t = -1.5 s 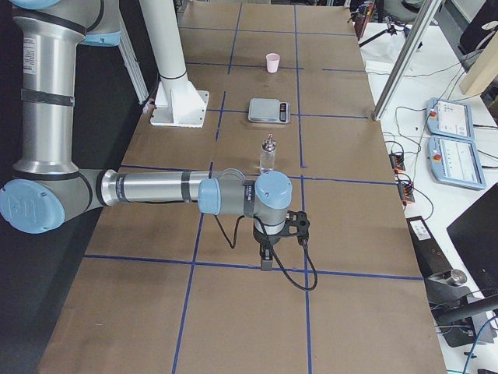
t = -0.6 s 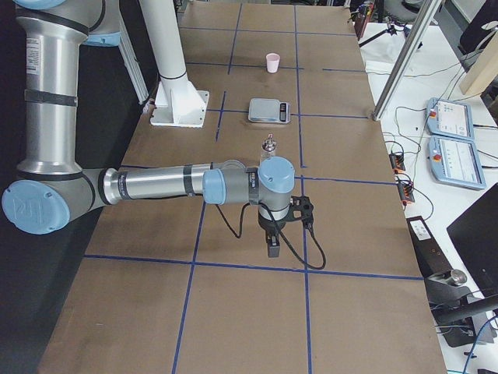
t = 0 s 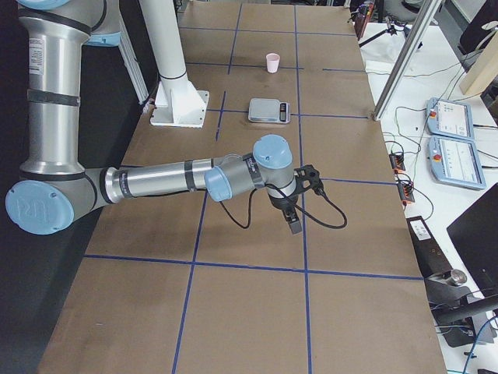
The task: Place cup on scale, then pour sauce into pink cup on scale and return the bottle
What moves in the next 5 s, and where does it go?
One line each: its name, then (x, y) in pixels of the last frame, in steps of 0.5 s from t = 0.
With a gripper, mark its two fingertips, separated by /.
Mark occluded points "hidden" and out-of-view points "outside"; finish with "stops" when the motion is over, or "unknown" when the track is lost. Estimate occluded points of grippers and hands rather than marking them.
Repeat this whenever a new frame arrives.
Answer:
pink cup: (272, 62) (272, 62) (272, 62) (272, 62) (272, 62) (272, 62) (273, 63) (276, 63) (278, 64) (282, 71) (288, 86)
robot's left gripper: outside outside outside (300, 12)/(294, 16) (290, 34)/(288, 38) (283, 47)/(283, 50) (279, 52)/(279, 56) (277, 57)/(276, 58) (278, 57)/(278, 57) (288, 63)/(288, 63) (289, 79)/(289, 80)
robot's right gripper: (286, 206)/(296, 229) (296, 198)/(308, 221) (303, 196)/(315, 219) stops

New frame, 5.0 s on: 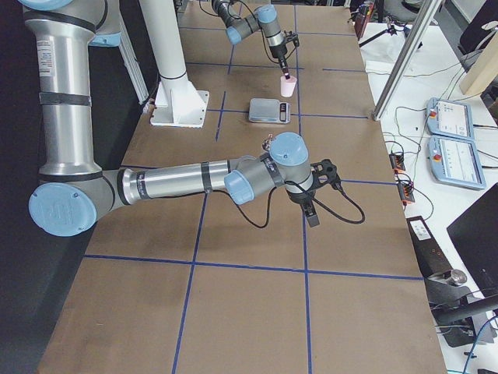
pink cup: (288, 86) (282, 91) (276, 96) (272, 100) stops
robot's left gripper: (289, 79)/(289, 79) (281, 89)/(281, 90) (276, 91)/(276, 92) (273, 93)/(273, 93) (272, 91)/(272, 94) (271, 79)/(268, 87) (291, 53)/(286, 62) (311, 10)/(303, 19) outside outside outside
robot's right gripper: (303, 199)/(313, 223) (303, 199)/(313, 222) (303, 199)/(313, 222) (303, 199)/(313, 223) (303, 199)/(313, 222) (304, 198)/(314, 221) (302, 179)/(308, 202) (294, 147)/(298, 170) (283, 128)/(285, 149) (268, 121)/(268, 140) (253, 123)/(253, 140)

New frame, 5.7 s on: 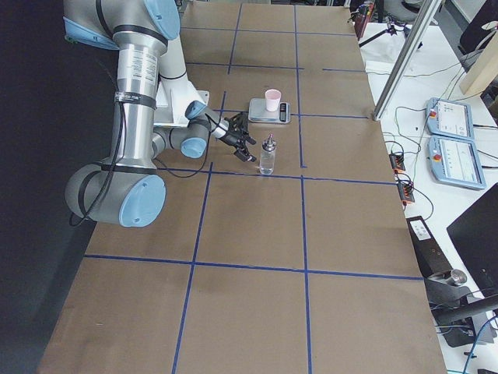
clear glass sauce bottle: (268, 156) (268, 156) (268, 156) (268, 156) (268, 156) (268, 156) (268, 155) (269, 154) (271, 145) (273, 137) (276, 129)
robot's right gripper: (256, 148)/(256, 164) (261, 153)/(262, 168) (264, 153)/(265, 167) (266, 152)/(267, 166) (270, 152)/(270, 166) (272, 151)/(272, 166) (274, 153)/(274, 165) (275, 151)/(276, 162) (278, 137)/(279, 146) (279, 131)/(281, 141) (280, 126)/(282, 135)

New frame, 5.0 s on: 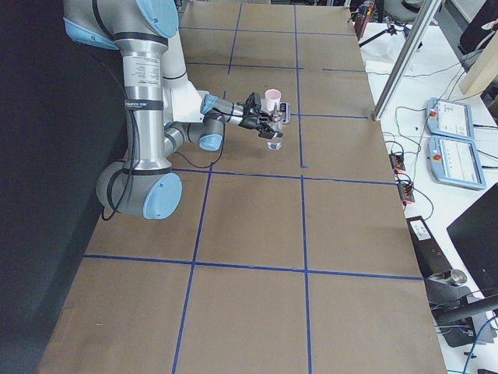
clear glass sauce bottle: (275, 129) (277, 124) (279, 119) (280, 115) (282, 112) (284, 109) stops
robot's right gripper: (280, 126)/(282, 135) (281, 124)/(285, 130) (283, 120)/(287, 120) (284, 118)/(289, 113) (286, 118)/(291, 110) (287, 113)/(291, 103) (288, 111)/(292, 99) stops

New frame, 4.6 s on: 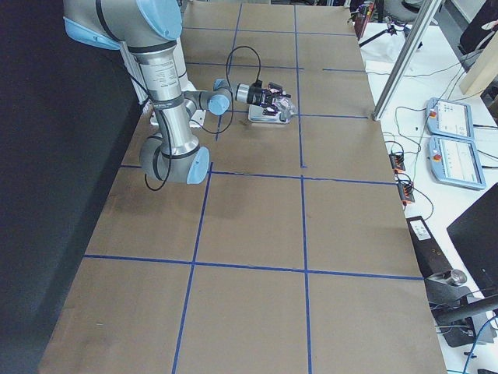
clear glass sauce bottle: (284, 106) (283, 107) (282, 109) (280, 111) (278, 116) (276, 121) (274, 127) (272, 136) (270, 145) (269, 151) (269, 153)
robot's right gripper: (287, 111)/(291, 98) (287, 111)/(290, 98) (286, 111)/(289, 100) (283, 110)/(288, 105) (282, 107)/(285, 110) (281, 103)/(284, 111) (278, 123)/(280, 132) (274, 140)/(277, 150) (274, 148)/(276, 159) stops

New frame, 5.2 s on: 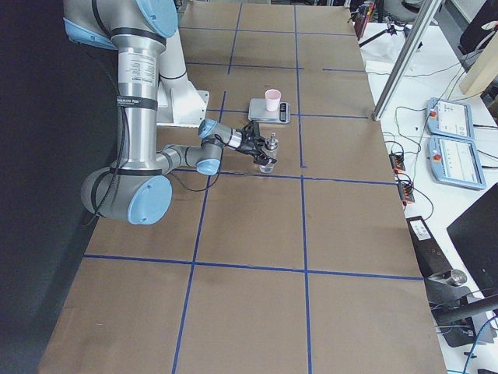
robot's right gripper: (274, 151)/(276, 162) (274, 151)/(276, 162) (274, 152)/(276, 162) (274, 150)/(276, 163) (273, 149)/(275, 163) (271, 149)/(274, 164) (268, 149)/(270, 164) (265, 150)/(267, 165) (260, 151)/(262, 165) (252, 155)/(255, 170) (248, 166)/(251, 182)

